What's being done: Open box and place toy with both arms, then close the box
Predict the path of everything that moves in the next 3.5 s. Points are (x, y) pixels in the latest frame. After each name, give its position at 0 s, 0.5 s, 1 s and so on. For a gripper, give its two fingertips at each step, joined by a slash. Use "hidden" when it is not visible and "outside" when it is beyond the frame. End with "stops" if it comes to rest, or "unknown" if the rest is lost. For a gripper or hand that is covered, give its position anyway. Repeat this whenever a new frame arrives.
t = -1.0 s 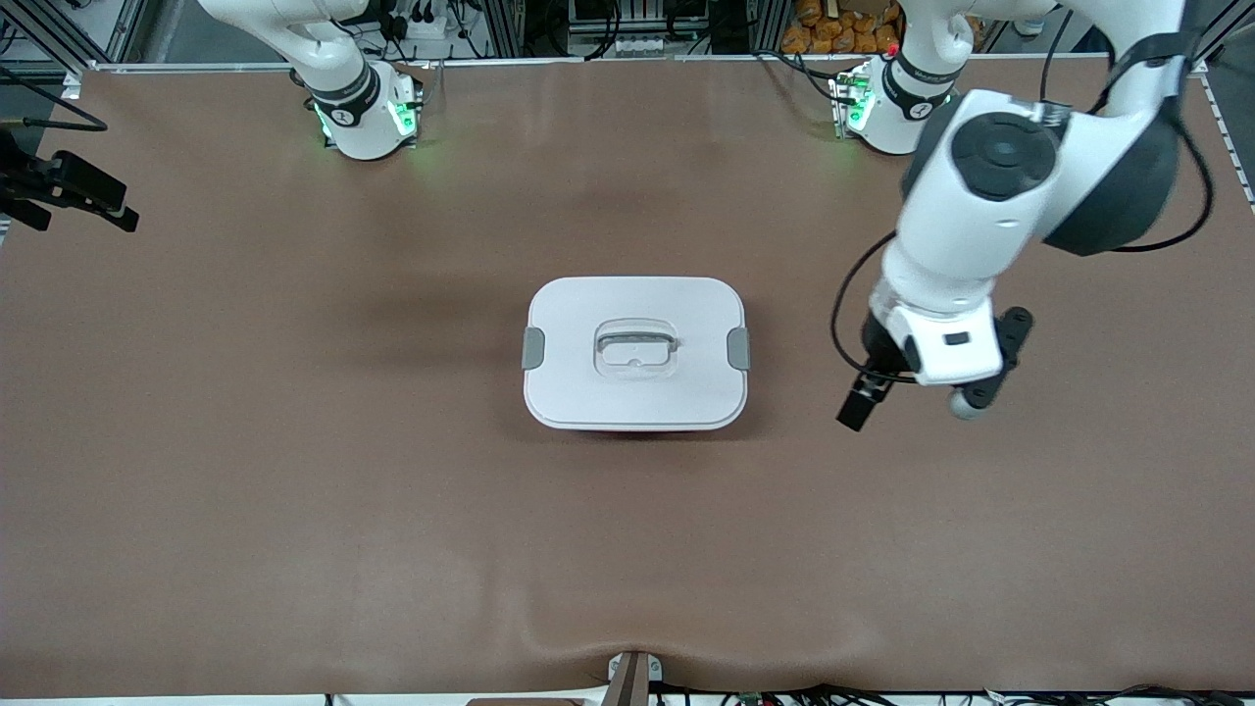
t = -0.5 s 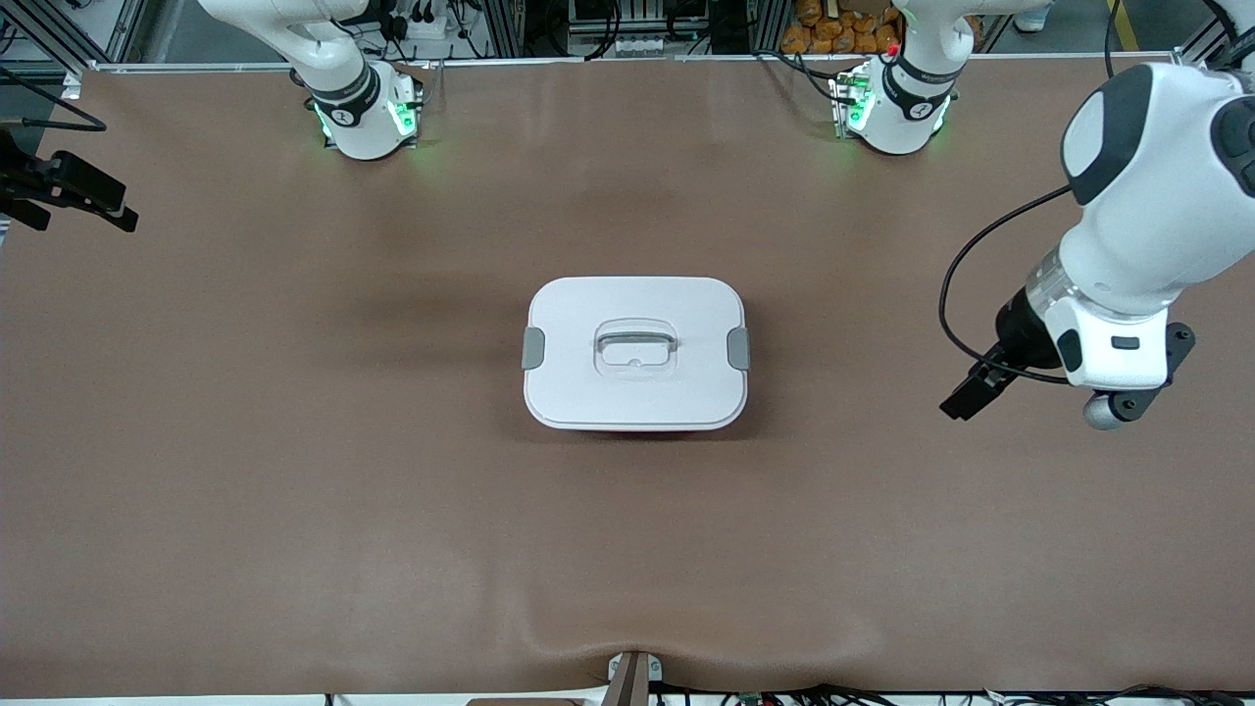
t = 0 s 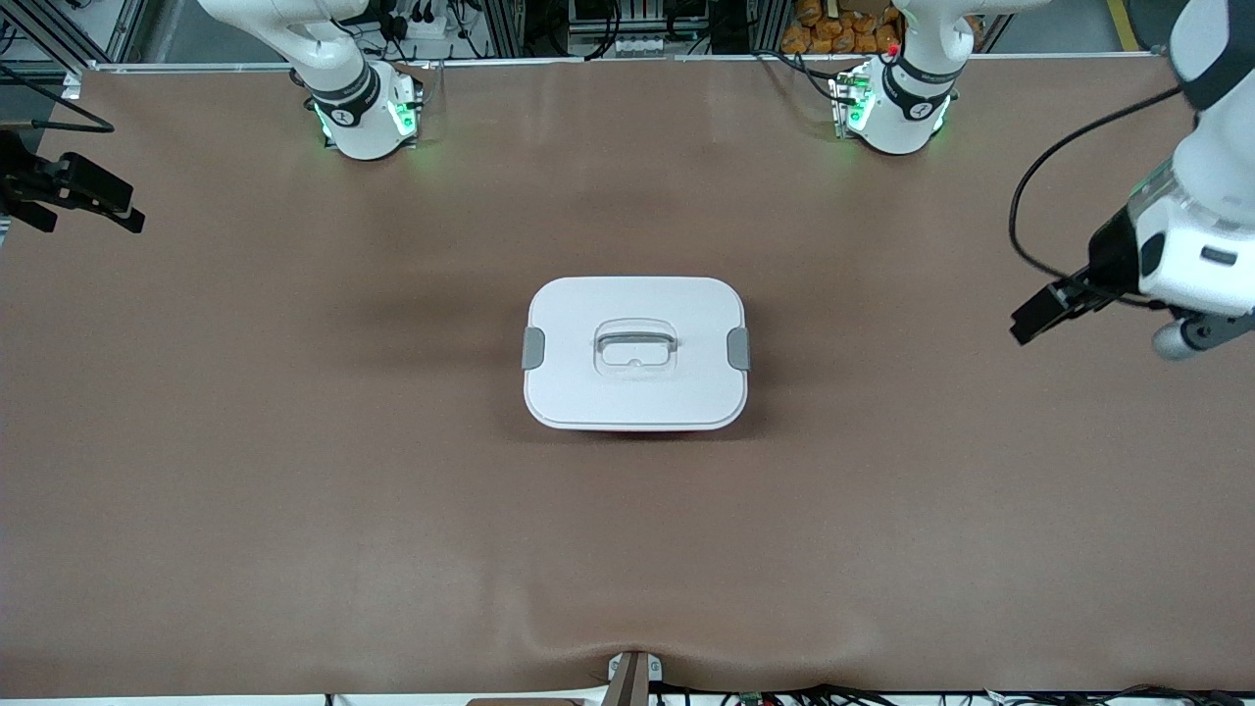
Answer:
robot's left gripper: (1017, 339)/(1084, 308) (1074, 262)/(1155, 240) (1082, 225)/(1169, 215) (1072, 227)/(1155, 220) (1072, 227)/(1155, 220) (1072, 232)/(1154, 225) stops

